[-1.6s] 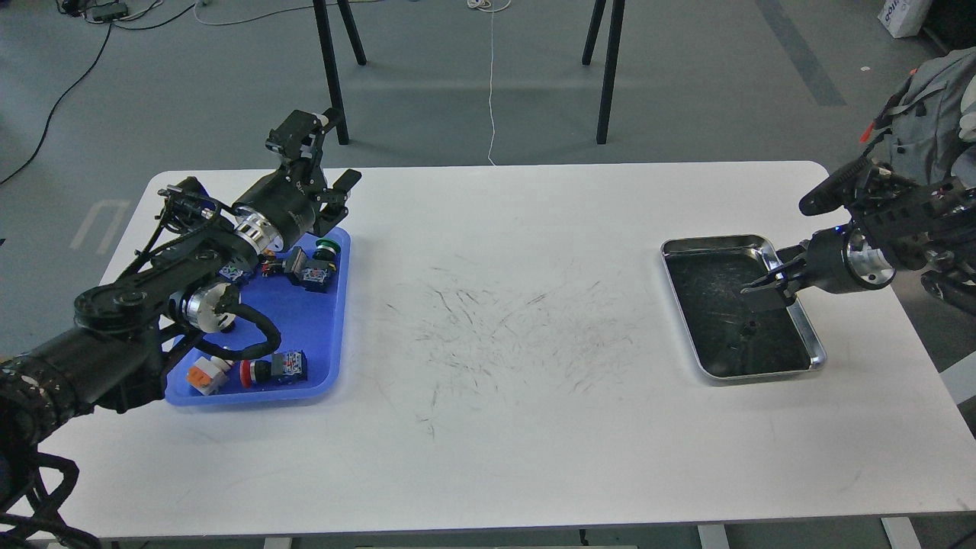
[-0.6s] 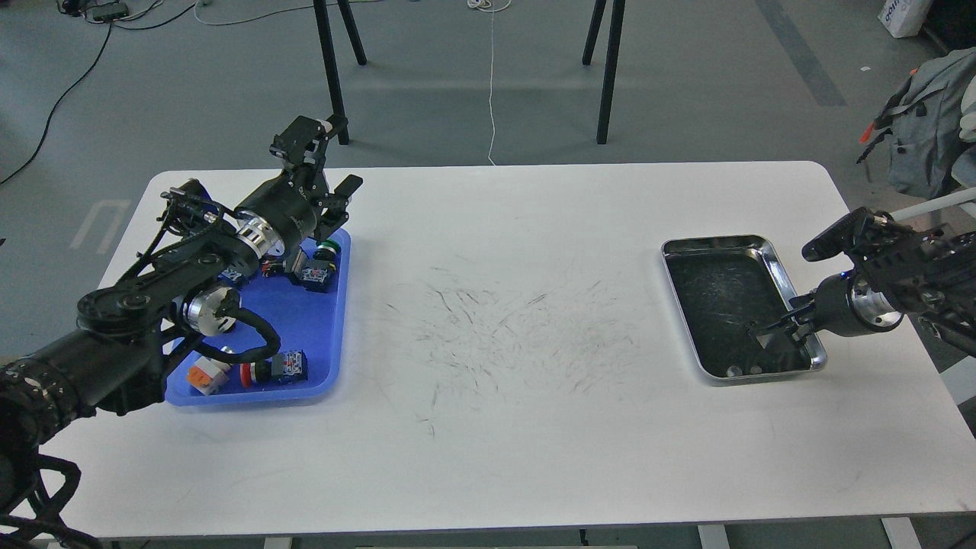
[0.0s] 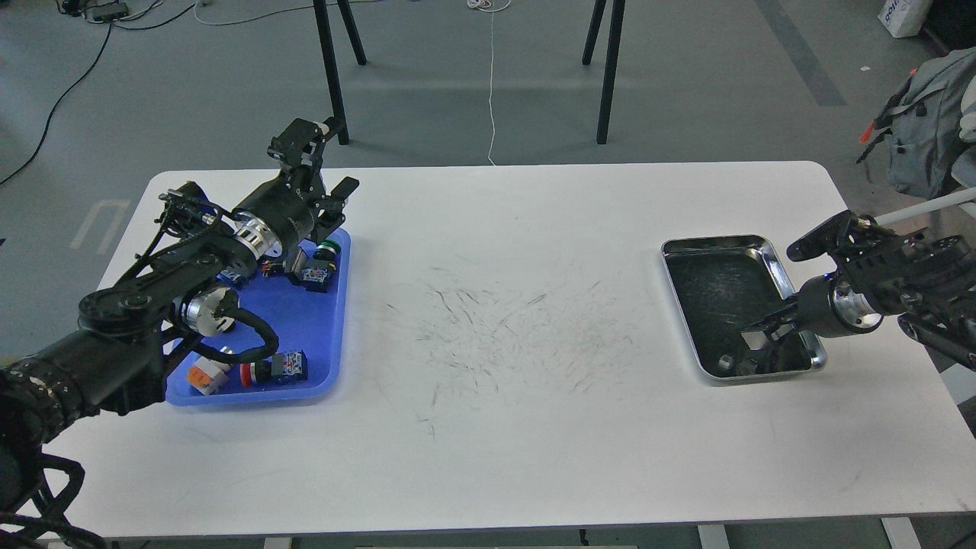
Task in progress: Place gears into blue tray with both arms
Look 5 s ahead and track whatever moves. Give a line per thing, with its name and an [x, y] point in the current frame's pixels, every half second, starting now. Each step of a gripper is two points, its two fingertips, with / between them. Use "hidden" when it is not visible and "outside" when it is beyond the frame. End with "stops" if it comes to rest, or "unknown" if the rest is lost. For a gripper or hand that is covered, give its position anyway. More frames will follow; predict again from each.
small black gear: [750, 328] [750, 328] [751, 328] [751, 321] [739, 298] [725, 271] [677, 262] [631, 268] [574, 287] [506, 340] [485, 361]
robot's right gripper: [741, 336]/[772, 314] [740, 335]/[765, 318] [747, 334]/[761, 325] [745, 328]/[749, 325] [741, 305]/[746, 302] [723, 274]/[728, 272] [685, 259]/[690, 258] [630, 276]/[635, 276] [572, 285]/[578, 285] [505, 344]/[510, 343] [471, 411]/[476, 407]

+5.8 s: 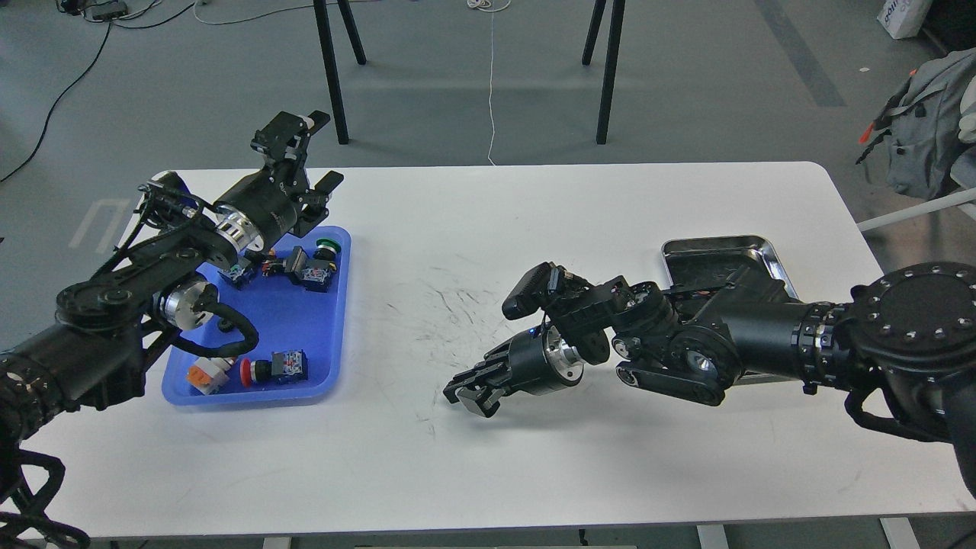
robot's left gripper: [321, 118]/[333, 172] [320, 121]/[333, 175] [320, 122]/[333, 176] [322, 124]/[334, 177] [328, 118]/[338, 172] [382, 139]/[375, 185] [436, 221]/[403, 237] [474, 269]/[436, 261] [485, 316]/[448, 289] [472, 355]/[441, 315] [470, 386]/[448, 344]
robot's right gripper: [453, 396]/[457, 390] [451, 394]/[461, 381] [444, 399]/[466, 371] [430, 274]/[471, 261] [489, 145]/[520, 171] [588, 57]/[595, 108] [623, 19]/[619, 77] outside/[648, 55] outside/[676, 49] stops

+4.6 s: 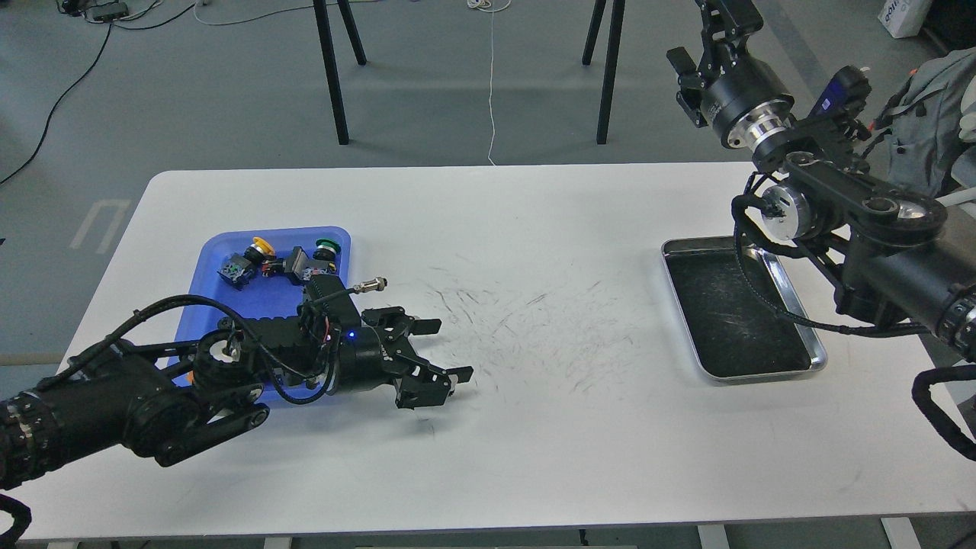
small black gear: [445, 387] [445, 387] [445, 387] [445, 387] [445, 386] [447, 362] [458, 293] hidden hidden hidden hidden
robot's left gripper: [470, 371]/[441, 327] [470, 394]/[450, 351] [466, 400]/[453, 369] [461, 403]/[452, 378] [453, 395]/[449, 382] [453, 376]/[448, 364] [466, 293]/[458, 285] [449, 230]/[440, 229] [391, 199]/[383, 202] [353, 231]/[343, 230] [327, 280]/[317, 275]
robot's right gripper: outside/[671, 48] outside/[671, 54] outside/[671, 53] outside/[670, 51] outside/[669, 52] [688, 2]/[671, 64] [668, 34]/[652, 93] [644, 95]/[632, 149] [638, 100]/[626, 155] [638, 94]/[626, 149] [654, 89]/[641, 144]

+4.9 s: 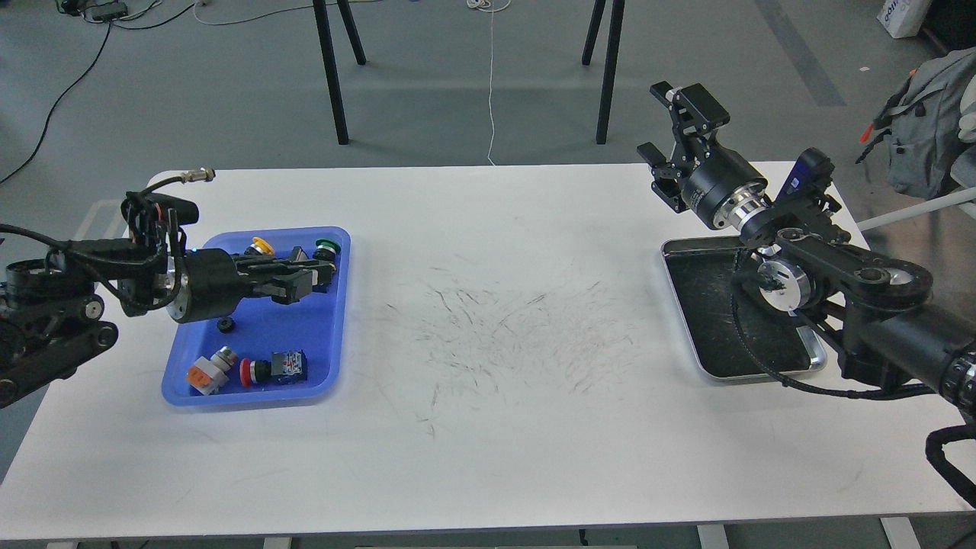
small black gear: hidden [296, 303] [291, 296] [301, 305] [309, 315] [300, 317] [290, 321] stops
robot's left gripper: [328, 268]/[318, 265] [309, 310]/[300, 301] [296, 297]/[286, 287] [308, 314]/[299, 303] [320, 324]/[311, 313] [310, 319]/[302, 308] [300, 329]/[290, 314] [301, 331]/[283, 305] [314, 264]/[281, 238] [360, 163]/[319, 166] [355, 74]/[336, 116]
robot's right gripper: [653, 89]/[640, 145] [659, 84]/[644, 140] [653, 77]/[638, 134] [653, 73]/[638, 130] [655, 72]/[639, 129] [658, 68]/[641, 125] [672, 60]/[654, 118] [673, 62]/[654, 120] [682, 69]/[665, 126] [690, 77]/[673, 134] [693, 96]/[677, 151]

